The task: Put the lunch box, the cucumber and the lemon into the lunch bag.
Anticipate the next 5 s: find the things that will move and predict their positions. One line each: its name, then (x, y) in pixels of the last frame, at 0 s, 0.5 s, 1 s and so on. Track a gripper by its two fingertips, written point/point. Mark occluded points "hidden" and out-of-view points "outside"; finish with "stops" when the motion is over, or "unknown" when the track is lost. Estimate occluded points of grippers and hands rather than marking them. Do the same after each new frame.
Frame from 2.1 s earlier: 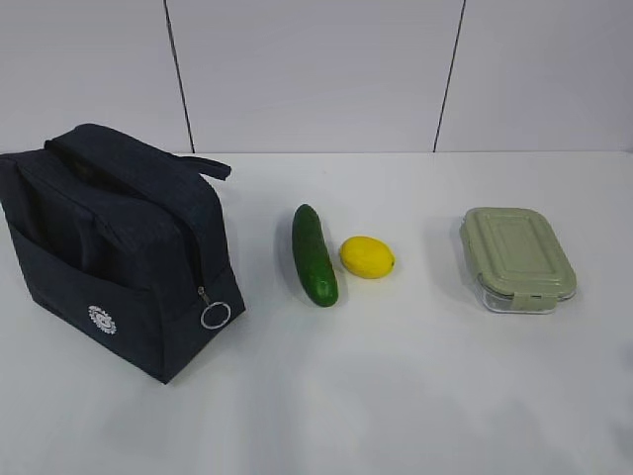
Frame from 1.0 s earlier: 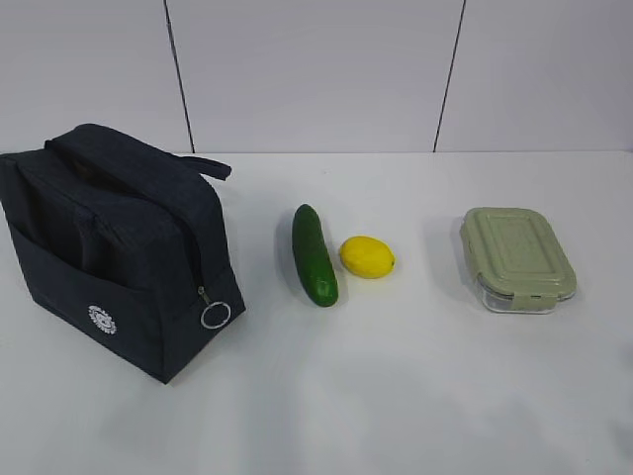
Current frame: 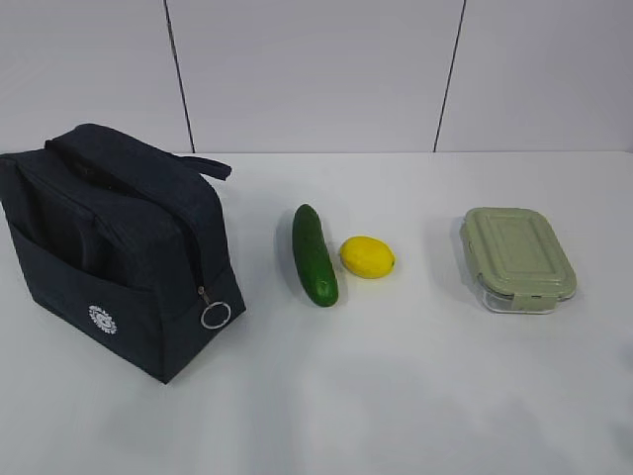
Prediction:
green cucumber: (314, 255) (316, 256) (319, 256) (326, 257) (326, 257) (326, 257) (324, 257) (317, 256) (312, 255) stops
green-lidded glass lunch box: (518, 259) (521, 260) (525, 261) (533, 263) (533, 263) (533, 263) (530, 262) (523, 261) (517, 259) (511, 257) (516, 259)
robot's right gripper: outside outside outside outside outside outside outside outside (600, 217)/(626, 230) (579, 221)/(599, 233) (602, 239)/(620, 252)

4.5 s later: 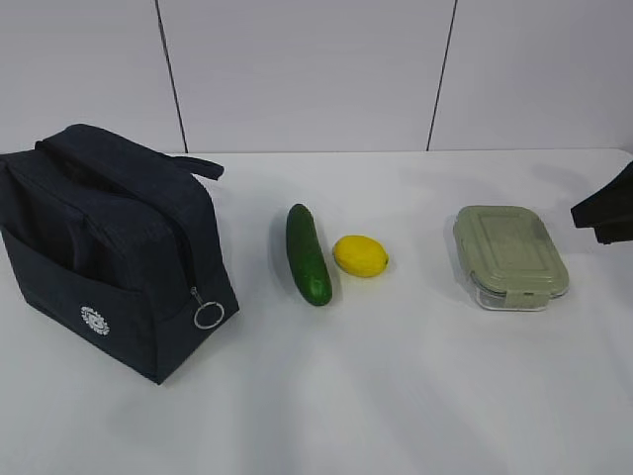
robot's right gripper: (580, 222)/(600, 233) (602, 241)/(619, 254) (593, 234)/(608, 249) (583, 234)/(604, 261) (569, 212)/(585, 240) (570, 226)/(587, 251) (546, 236)/(564, 258) (543, 240)/(562, 260) (538, 237)/(558, 255) (528, 245)/(548, 263) (525, 246)/(545, 266)

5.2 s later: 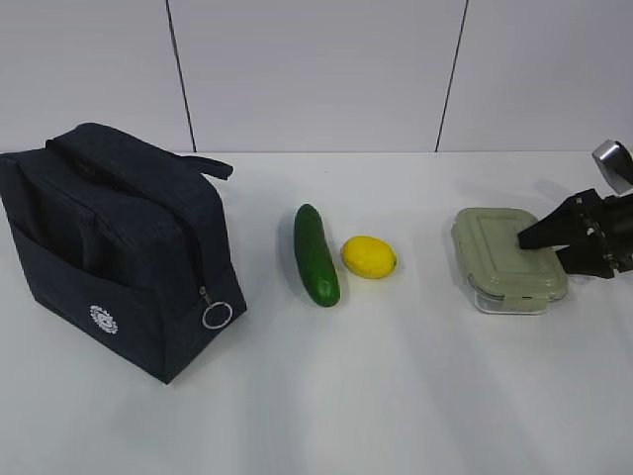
green-lidded glass lunch box: (509, 260) (509, 260) (509, 260) (508, 260) (505, 260) (499, 258) (496, 258) (495, 257) (495, 257) (494, 253) (494, 249)
robot's right gripper: (525, 246)/(545, 266) (525, 246)/(545, 267) (519, 249)/(539, 269) (517, 249)/(537, 270) (517, 247)/(535, 268) (517, 246)/(533, 264) (517, 246)/(532, 263) (517, 246)/(532, 263) (517, 246)/(532, 264) (517, 243)/(532, 263) (516, 237)/(531, 258)

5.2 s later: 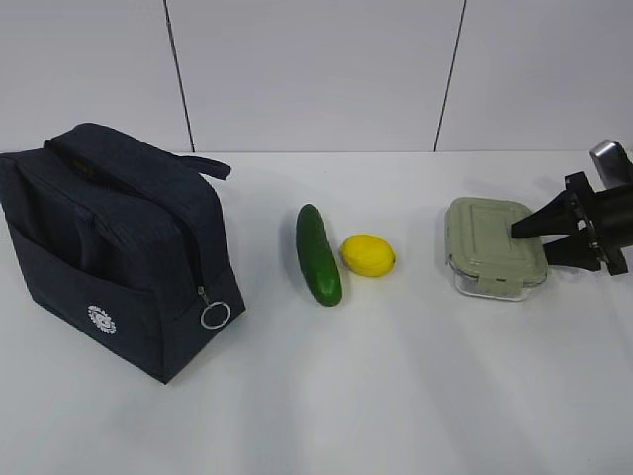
green-lidded glass lunch box: (494, 247) (492, 235) (495, 205) (496, 179) (482, 174) (455, 177) (445, 175) (421, 180) (414, 181) stops
robot's left gripper: outside outside outside outside outside outside outside/(8, 175) (25, 206)/(53, 150) (61, 222)/(86, 166) (71, 233)/(93, 183) (78, 215)/(83, 203)
robot's right gripper: (517, 234)/(532, 255) (510, 221)/(526, 242) (512, 193)/(528, 214) (522, 157)/(538, 180) (499, 157)/(515, 179) (473, 158)/(489, 180) (463, 158)/(479, 180) (436, 162)/(453, 183) (431, 163)/(448, 183) stops

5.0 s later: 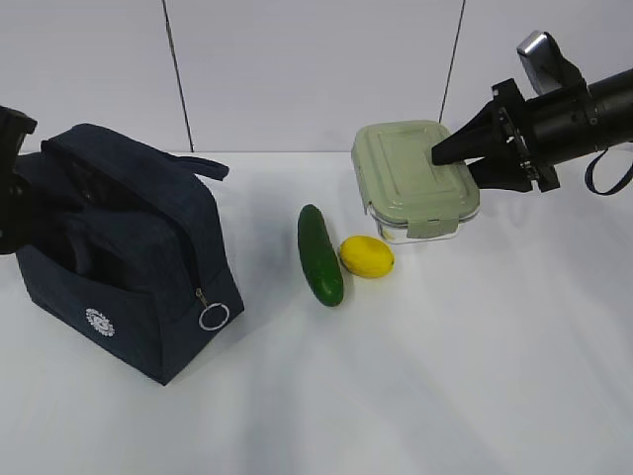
dark blue lunch bag: (123, 248) (140, 257) (161, 265) (179, 270) (197, 275) (199, 277) (196, 278) (189, 282) (184, 284) (175, 286) (172, 271)
green-lidded glass lunch box: (414, 180) (416, 175) (423, 143) (364, 133) (304, 123) (271, 140) (246, 165) (244, 195) (252, 203) (265, 216) (266, 222)
robot's left gripper: (78, 215)/(83, 203) (101, 225)/(101, 225) (119, 219)/(119, 219) (135, 213)/(135, 213) (156, 220)/(156, 220) (162, 215)/(162, 215) (166, 206)/(166, 206) (172, 201)/(172, 201) (175, 199)/(175, 199) (180, 189)/(180, 189) (182, 178)/(182, 178)
robot's right gripper: (431, 161)/(448, 182) (432, 156)/(449, 177) (439, 120)/(456, 143) (374, 100)/(391, 127) (327, 91)/(344, 120) (278, 88)/(296, 117) (253, 136)/(273, 161) (264, 170)/(284, 186) (274, 180)/(295, 192) (281, 192)/(303, 200) (278, 195)/(299, 203)

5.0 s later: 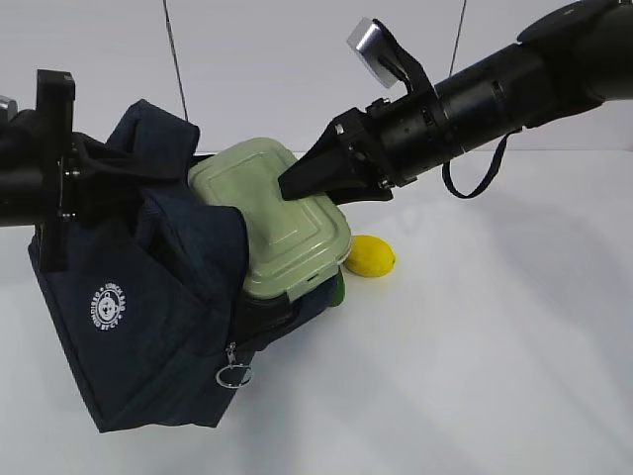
dark blue lunch bag: (169, 271) (197, 267) (188, 271) (188, 281) (196, 285) (193, 291) (223, 294) (210, 291) (188, 286) (157, 279) (147, 280)
green cucumber: (318, 255) hidden (318, 255) hidden hidden hidden (309, 230) (308, 231) (307, 232) (307, 235) (307, 237)
green-lidded glass lunch box: (268, 221) (249, 230) (244, 219) (248, 232) (262, 247) (261, 260) (256, 306) (237, 308) (216, 301) (187, 293) (179, 297)
robot's left gripper: (181, 178)/(181, 178) (185, 174)/(185, 174) (199, 178)/(199, 178) (201, 178)/(201, 178) (202, 178)/(202, 178) (203, 183)/(203, 183) (203, 188)/(203, 188) (188, 177)/(188, 177) (112, 155)/(112, 155) (102, 159)/(102, 159) (101, 159)/(101, 159)
robot's right gripper: (279, 196)/(301, 203) (246, 201)/(269, 205) (225, 195)/(248, 194) (224, 204)/(243, 195) (222, 210)/(234, 194) (198, 232)/(208, 207) (194, 235)/(206, 203) (206, 231)/(215, 194) (232, 194)/(245, 158) (295, 180)/(307, 137) (308, 223)/(316, 183)

